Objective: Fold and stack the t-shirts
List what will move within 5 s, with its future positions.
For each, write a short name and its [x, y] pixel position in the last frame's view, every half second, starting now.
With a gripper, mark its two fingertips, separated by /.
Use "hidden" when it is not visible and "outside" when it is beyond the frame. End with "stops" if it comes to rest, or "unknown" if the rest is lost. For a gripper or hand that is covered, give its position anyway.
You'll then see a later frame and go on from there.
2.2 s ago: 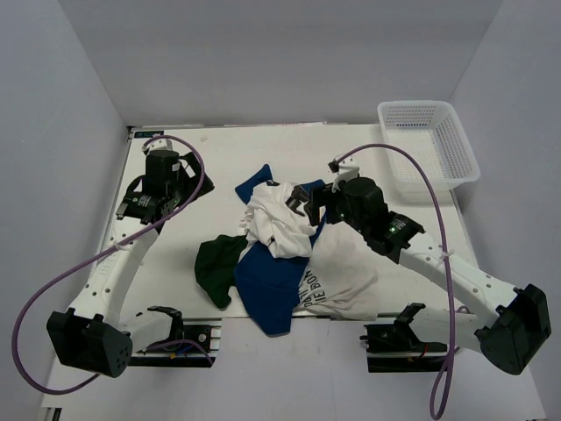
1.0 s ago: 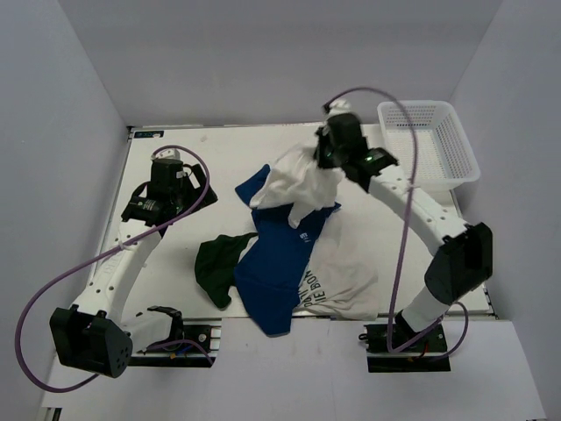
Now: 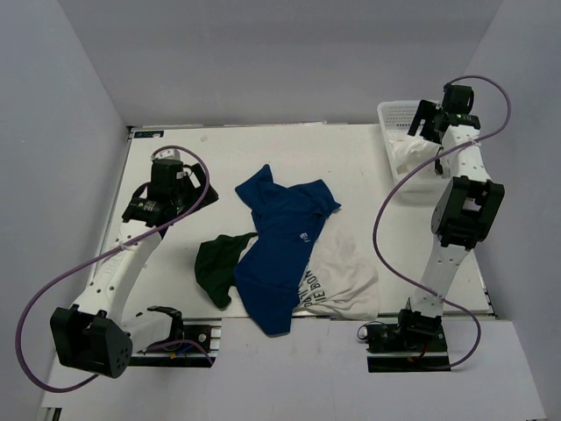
blue t-shirt: [279, 246] [279, 246] [279, 246] [278, 246] [298, 209] [358, 137] [423, 90] [449, 118] [445, 144] [436, 149] [436, 149]
robot's left gripper: [190, 206]/[216, 194] [198, 214]/[223, 202] [202, 217]/[226, 205] [200, 219]/[225, 207] [200, 220]/[224, 207] [200, 220]/[225, 208] [199, 224]/[224, 211] [201, 225]/[226, 213] [196, 234]/[221, 221] [192, 263]/[217, 249] [201, 268]/[212, 262]
robot's right gripper: [411, 133]/[437, 140] [322, 169]/[345, 167] [305, 231]/[328, 230] [307, 222]/[307, 222] [307, 174]/[307, 174] [379, 65]/[379, 65] [456, 21]/[456, 21] [483, 55]/[483, 55] [407, 143]/[420, 147] [359, 141]/[387, 139] [301, 211]/[318, 196]

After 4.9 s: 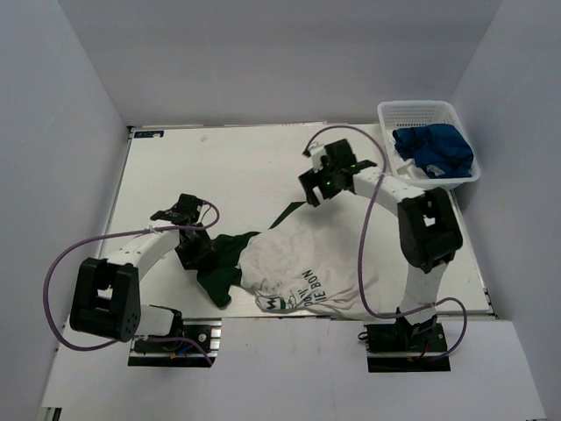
white Charlie Brown t-shirt with green sleeves: [292, 264] [291, 255] [286, 221] [266, 123] [298, 179] [307, 214] [304, 239] [301, 248] [300, 248] [296, 215] [278, 173]
robot's left gripper: [199, 268]/[213, 259] [207, 262]/[207, 262] [202, 180]/[202, 180] [155, 101]/[155, 101] [126, 97]/[126, 97] [183, 205]/[208, 189] [181, 244]/[206, 228] [185, 264]/[203, 249] [202, 253]/[202, 253] [179, 184]/[179, 184] [115, 102]/[115, 102]
robot's right gripper: [308, 201]/[328, 188] [300, 208]/[304, 205] [310, 151]/[310, 151] [376, 73]/[376, 73] [421, 71]/[421, 71] [330, 180]/[359, 173] [334, 176]/[362, 177] [344, 196]/[366, 201] [344, 197]/[345, 197] [356, 160]/[356, 160] [417, 68]/[417, 68]

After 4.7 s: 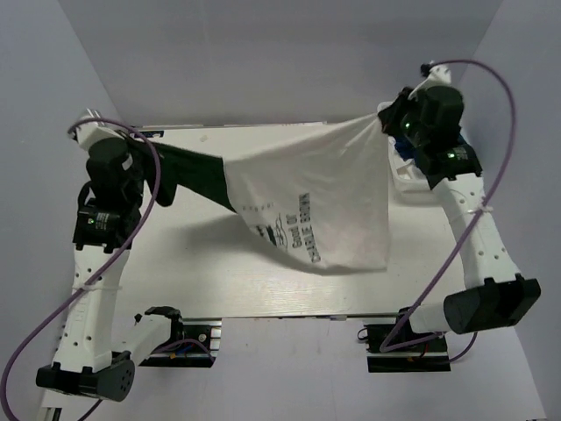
white Charlie Brown t-shirt with green sleeves: [294, 191] [267, 159] [257, 164] [272, 201] [264, 253] [262, 261] [261, 261] [261, 261] [261, 257] [260, 250] [259, 248]
robot's left gripper: [150, 142]/[150, 142] [73, 76]/[73, 76] outside [61, 42]/[61, 42] [190, 120]/[216, 114] [192, 174]/[217, 165] [189, 230]/[212, 218] [188, 230]/[211, 216] [187, 229]/[210, 216] [183, 227]/[206, 214] [183, 218]/[206, 206]
robot's right gripper: [382, 113]/[382, 113] [453, 53]/[453, 53] [532, 58]/[532, 58] [466, 60]/[466, 60] [350, 152]/[369, 154] [337, 163]/[361, 163] [331, 214]/[352, 218] [329, 224]/[346, 229] [336, 217]/[336, 217] [346, 164]/[346, 164] [351, 177]/[374, 184]

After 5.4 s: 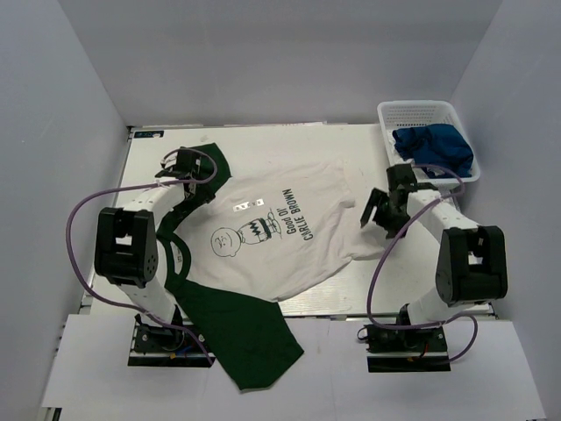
white Charlie Brown t-shirt with green sleeves: [259, 248] [259, 248] [263, 244] [265, 246] [265, 248] [265, 247] [269, 224] [270, 216] stops
robot's left gripper: [182, 215]/[206, 202] [184, 229]/[208, 215] [185, 230]/[208, 216] [183, 235]/[206, 221] [183, 215]/[206, 201] [191, 207]/[214, 196] [199, 172]/[221, 165] [208, 149]/[231, 145] [206, 223]/[231, 213] [210, 281]/[234, 265] [204, 292]/[228, 276]
robot's right gripper: [363, 226]/[386, 237] [377, 245]/[380, 247] [376, 200]/[376, 200] [390, 272]/[402, 282] [363, 208]/[388, 220] [326, 185]/[350, 190] [333, 154]/[354, 161] [331, 140]/[352, 142] [331, 186]/[354, 189] [332, 214]/[354, 221] [335, 208]/[358, 216]

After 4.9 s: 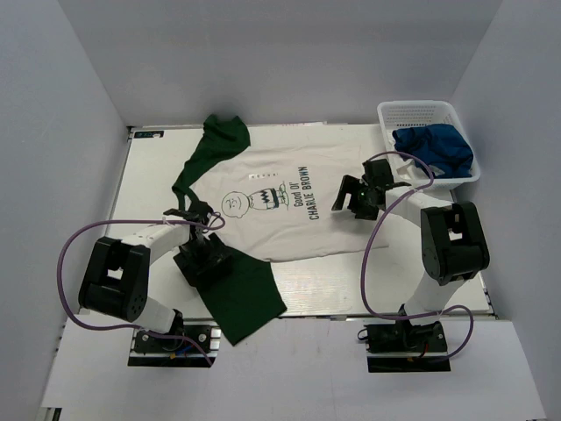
white Charlie Brown t-shirt with green sleeves: [269, 218] [269, 224] [269, 223] [268, 215] [266, 199] [266, 198] [266, 198] [266, 198] [266, 198] [266, 201] [266, 204]
robot's left gripper: [205, 289]/[229, 272] [201, 274]/[226, 259] [202, 204]/[226, 193] [200, 184]/[222, 174] [203, 164]/[224, 154] [197, 212]/[221, 199] [198, 307]/[223, 289] [216, 308]/[216, 308] [216, 300]/[216, 300] [214, 300]/[214, 300] [215, 305]/[215, 305]
robot's right gripper: [334, 209]/[356, 216] [340, 206]/[363, 212] [338, 190]/[363, 190] [333, 196]/[357, 195] [328, 181]/[351, 180] [336, 182]/[362, 184] [335, 204]/[360, 207] [338, 202]/[363, 207] [358, 231]/[384, 239] [363, 233]/[378, 239] [371, 248]/[371, 248]

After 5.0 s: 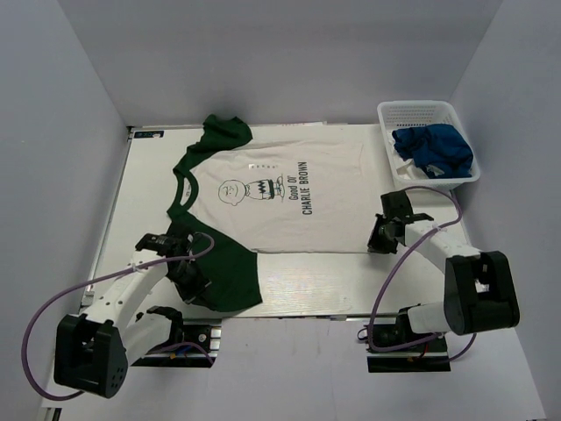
white Charlie Brown t-shirt with green sleeves: [266, 204] [267, 196] [267, 184] [267, 179] [266, 176] [266, 176] [267, 180] [268, 201] [269, 220] stops
robot's left gripper: [215, 305]/[215, 305] [236, 240]/[236, 240] [238, 177]/[238, 177] [219, 163]/[219, 163] [213, 152]/[215, 151] [203, 160]/[220, 144] [203, 205]/[220, 188] [199, 239]/[217, 221] [198, 237]/[217, 220] [219, 234]/[239, 219] [229, 204]/[248, 189]
robot's right gripper: [371, 249]/[371, 249] [360, 228]/[360, 228] [358, 195]/[358, 195] [362, 181]/[362, 181] [361, 182]/[361, 182] [351, 171]/[375, 180] [333, 192]/[355, 198] [339, 225]/[362, 231] [341, 235]/[365, 238] [343, 238]/[368, 242] [348, 235]/[374, 239]

